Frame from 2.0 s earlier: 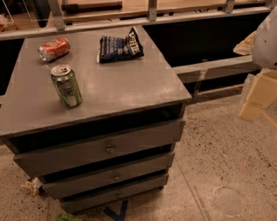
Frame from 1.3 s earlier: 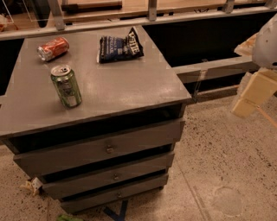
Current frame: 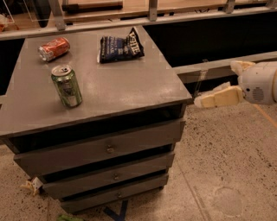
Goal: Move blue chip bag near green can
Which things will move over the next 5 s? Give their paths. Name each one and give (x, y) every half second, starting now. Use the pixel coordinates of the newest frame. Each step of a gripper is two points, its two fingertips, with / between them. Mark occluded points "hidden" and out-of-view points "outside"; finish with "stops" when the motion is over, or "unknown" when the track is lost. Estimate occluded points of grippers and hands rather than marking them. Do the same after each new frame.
robot gripper: (196, 102)/(232, 64) (196, 96)/(235, 58) (189, 86)/(230, 52) (178, 74)/(221, 46) (169, 63)/(209, 39) (164, 58)/(199, 35) (157, 54)/(188, 31) (150, 54)/(179, 31) (144, 54)/(171, 33) (138, 54)/(165, 33) (132, 53)/(158, 33)

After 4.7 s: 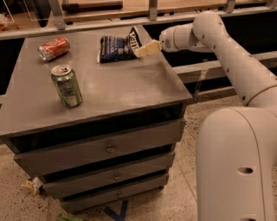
blue chip bag: (121, 47) (121, 47) (120, 47) (120, 46) (118, 45) (119, 44) (124, 45) (126, 47) (124, 53) (118, 59) (114, 64)
robot gripper: (135, 53)/(162, 32) (130, 53)/(156, 33) (127, 52)/(151, 34) (125, 51)/(145, 36) (125, 49)/(137, 40) (128, 47)/(131, 43) (133, 45)/(135, 41) (137, 45)/(139, 42) (136, 49)/(138, 45) (132, 54)/(135, 50) (128, 58)/(131, 54)

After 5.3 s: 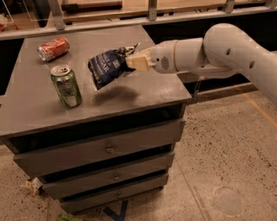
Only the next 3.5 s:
blue chip bag: (111, 67) (109, 72) (107, 76) (108, 79) (109, 82) stops
robot gripper: (126, 61)/(129, 57) (124, 66)/(127, 62) (122, 69)/(125, 65) (118, 73)/(127, 64) (111, 82)/(135, 60) (121, 80)/(153, 55) (135, 77)/(171, 52) (145, 75)/(182, 52)

